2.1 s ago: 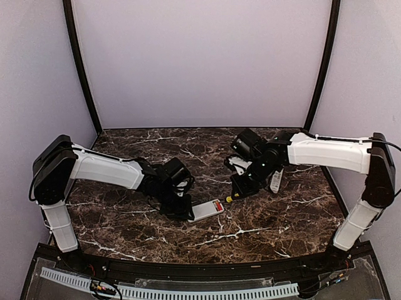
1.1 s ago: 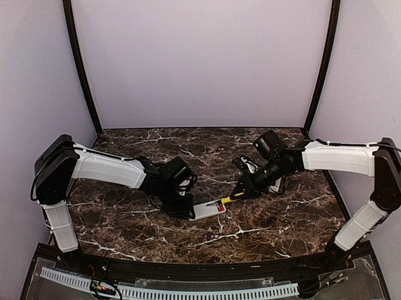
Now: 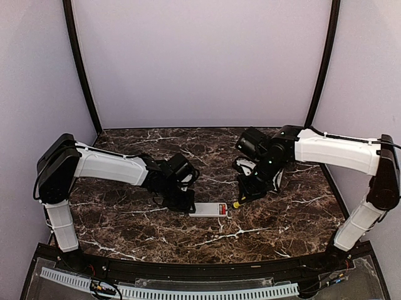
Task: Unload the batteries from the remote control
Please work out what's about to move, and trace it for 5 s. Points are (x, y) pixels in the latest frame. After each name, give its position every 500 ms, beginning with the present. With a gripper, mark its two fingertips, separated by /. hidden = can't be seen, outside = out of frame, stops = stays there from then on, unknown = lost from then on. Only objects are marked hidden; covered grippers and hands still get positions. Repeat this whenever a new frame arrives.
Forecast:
yellow-handled screwdriver: (237, 204) (236, 204) (234, 204) (234, 204) (235, 204) (238, 204) (241, 202) (243, 191) (246, 182) (246, 180) (245, 178)
robot's left gripper: (188, 211)/(194, 211) (188, 210)/(194, 211) (188, 209)/(194, 210) (188, 210)/(194, 210) (188, 211)/(193, 211) (188, 211)/(193, 211) (187, 209)/(191, 209) (184, 207)/(191, 208) (180, 202)/(196, 207) (178, 208)/(195, 219) (176, 206)/(193, 217)
robot's right gripper: (240, 202)/(244, 202) (238, 202)/(242, 201) (236, 202)/(241, 200) (234, 202)/(239, 201) (236, 202)/(240, 202) (241, 202)/(245, 203) (241, 200)/(245, 202) (244, 188)/(247, 189) (250, 182)/(253, 182) (251, 179)/(254, 179) (250, 177)/(253, 178)

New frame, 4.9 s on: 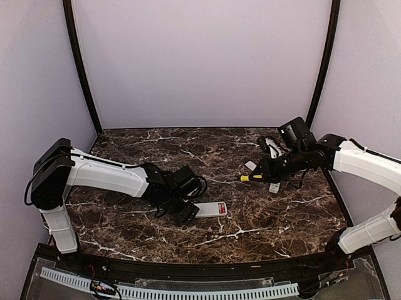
yellow-handled screwdriver: (246, 178) (245, 178) (246, 183) (243, 194) (236, 210) (234, 210) (232, 210) (230, 211) (226, 212) (225, 206) (233, 201)
small red battery: (221, 209) (219, 212) (214, 214) (211, 216) (211, 216) (211, 216) (211, 216) (210, 216) (207, 215) (205, 214) (208, 216)
robot's left gripper: (176, 206)/(193, 217) (173, 201)/(190, 211) (181, 192)/(198, 200) (181, 194)/(197, 198) (193, 201)/(207, 199) (197, 208)/(208, 206) (199, 211)/(207, 209) (202, 211)/(207, 210) (202, 207)/(205, 207) (202, 207)/(205, 206) (200, 214)/(203, 214)
robot's right gripper: (250, 178)/(253, 178) (249, 178)/(253, 178) (249, 179)/(253, 180) (248, 193)/(251, 193) (238, 208)/(242, 208) (236, 210)/(240, 209) (235, 209)/(239, 208) (233, 208)/(237, 208) (228, 210)/(232, 210) (228, 206)/(231, 207) (237, 199)/(241, 200)

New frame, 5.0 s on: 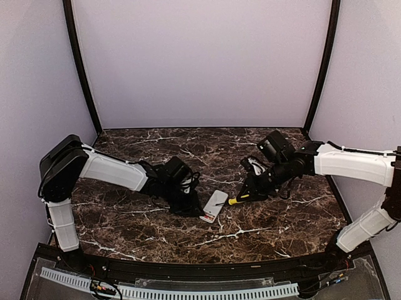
yellow-handled screwdriver: (234, 201) (236, 204) (235, 205) (234, 206) (237, 206) (239, 206) (240, 206) (239, 205) stops
small red battery: (209, 216) (212, 217) (212, 217) (212, 217) (215, 217) (219, 217) stops
robot's left gripper: (199, 215)/(203, 214) (204, 216)/(209, 215) (203, 214)/(209, 213) (200, 215)/(210, 213) (207, 218)/(216, 216) (206, 215)/(216, 214) (198, 195)/(213, 196) (199, 197)/(213, 199) (199, 197)/(211, 199) stops
robot's right gripper: (238, 199)/(242, 200) (239, 203)/(243, 203) (237, 204)/(241, 204) (237, 205)/(241, 205) (238, 206)/(242, 205) (241, 204)/(245, 204) (244, 205)/(248, 205) (242, 205)/(246, 204) stops

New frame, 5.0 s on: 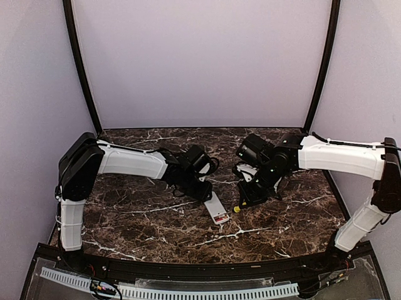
yellow-handled screwdriver: (238, 208) (238, 209) (235, 211) (235, 206) (244, 191) (248, 183) (249, 176) (248, 173) (250, 174) (253, 178) (253, 191)
small red battery: (221, 217) (221, 217) (220, 217) (219, 217) (219, 217) (219, 217) (219, 217) (221, 216) (226, 210) (229, 206) (228, 205)
robot's left gripper: (202, 196)/(211, 199) (202, 196)/(211, 199) (202, 196)/(211, 199) (202, 196)/(210, 199) (198, 202)/(208, 206) (212, 182)/(224, 185) (218, 190)/(229, 194) (223, 194)/(233, 199) (210, 203)/(221, 209) (210, 206)/(222, 216) (206, 205)/(215, 218)
robot's right gripper: (241, 207)/(245, 206) (241, 208)/(245, 207) (240, 210)/(244, 209) (239, 205)/(242, 204) (248, 191)/(252, 191) (256, 183)/(260, 184) (250, 176)/(254, 177) (252, 171)/(256, 172) (254, 173)/(258, 174) (257, 179)/(261, 180) (257, 192)/(261, 192)

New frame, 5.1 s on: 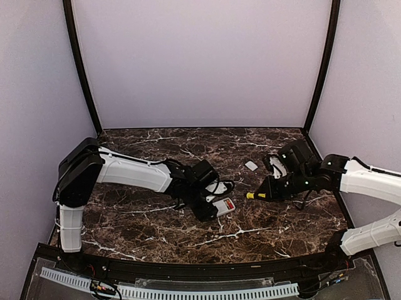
white remote control with open battery compartment: (217, 209) (213, 211) (211, 222) (212, 230) stops
yellow-handled screwdriver: (251, 196) (248, 208) (246, 211) (248, 220) (246, 223) (243, 224) (238, 225) (240, 229) (243, 231) (245, 231) (244, 219)
small red battery: (227, 204) (224, 207) (223, 220) (225, 229) stops
robot's left gripper: (206, 206)/(213, 217) (204, 208)/(210, 220) (203, 217)/(206, 230) (205, 223)/(206, 238) stops
robot's right gripper: (255, 196)/(259, 196) (251, 208)/(255, 208) (250, 210)/(253, 210) (252, 219)/(255, 218) (247, 223)/(251, 223) (246, 222)/(250, 222) (238, 223)/(243, 222) (242, 227)/(246, 227) (249, 230)/(252, 231) (251, 231)/(254, 232) (249, 218)/(251, 219)

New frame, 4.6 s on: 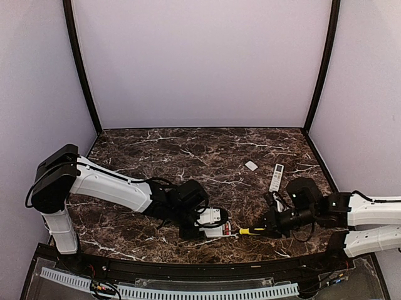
yellow-handled screwdriver: (246, 231) (246, 219) (248, 222) (245, 225) (241, 227) (238, 227) (241, 231) (242, 232) (251, 213) (250, 210) (244, 216)
small red battery: (224, 229) (224, 229) (224, 229) (224, 229) (224, 229) (224, 229) (228, 225) (249, 204) (240, 191) (235, 186) (233, 184)
robot's right gripper: (250, 230)/(253, 231) (251, 217)/(254, 218) (253, 222)/(257, 222) (247, 223)/(251, 223) (244, 224)/(249, 224) (239, 226)/(244, 226) (244, 232)/(247, 233) (245, 232)/(248, 233) (255, 210)/(258, 210) (255, 209)/(259, 209) (246, 216)/(250, 215)

